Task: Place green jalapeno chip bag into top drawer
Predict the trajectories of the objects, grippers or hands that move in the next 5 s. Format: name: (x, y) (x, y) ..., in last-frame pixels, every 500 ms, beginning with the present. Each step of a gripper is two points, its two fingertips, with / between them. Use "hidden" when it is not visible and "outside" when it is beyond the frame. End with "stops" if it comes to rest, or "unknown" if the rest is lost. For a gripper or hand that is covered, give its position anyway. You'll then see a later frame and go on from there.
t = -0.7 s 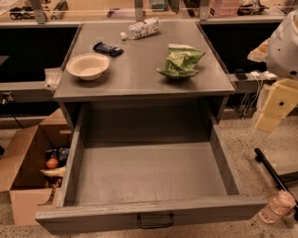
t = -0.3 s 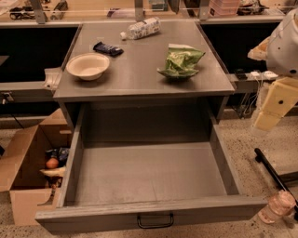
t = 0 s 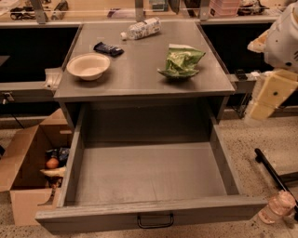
green jalapeno chip bag: (181, 62) (181, 62) (181, 62) (181, 62) (181, 62) (181, 62) (181, 62) (180, 61) (175, 62) (173, 59) (169, 65)
black wheeled table stand: (282, 177) (282, 176) (276, 171) (268, 165) (263, 159) (265, 158) stops
robot gripper with yellow fingers: (250, 123)/(249, 47) (230, 107)/(234, 39) (214, 97)/(223, 37) (203, 92)/(215, 37) (195, 91)/(207, 40) (190, 90)/(201, 42) (184, 88)/(195, 46) (180, 83)/(188, 56) (182, 73)/(186, 60) (188, 63)/(190, 54) (188, 70)/(189, 60)

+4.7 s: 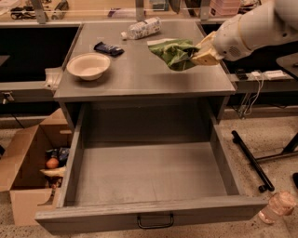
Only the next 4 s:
green jalapeno chip bag: (174, 53) (166, 70) (158, 87) (150, 105) (148, 111) (133, 128) (121, 145) (113, 154) (109, 159)
robot gripper with yellow fingers: (192, 60)/(194, 50) (187, 75)/(187, 66) (182, 91)/(180, 81) (176, 108)/(173, 99) (175, 113)/(171, 104) (156, 130)/(153, 121) (142, 145)/(139, 137) (133, 154)/(130, 145) (129, 160)/(126, 151)

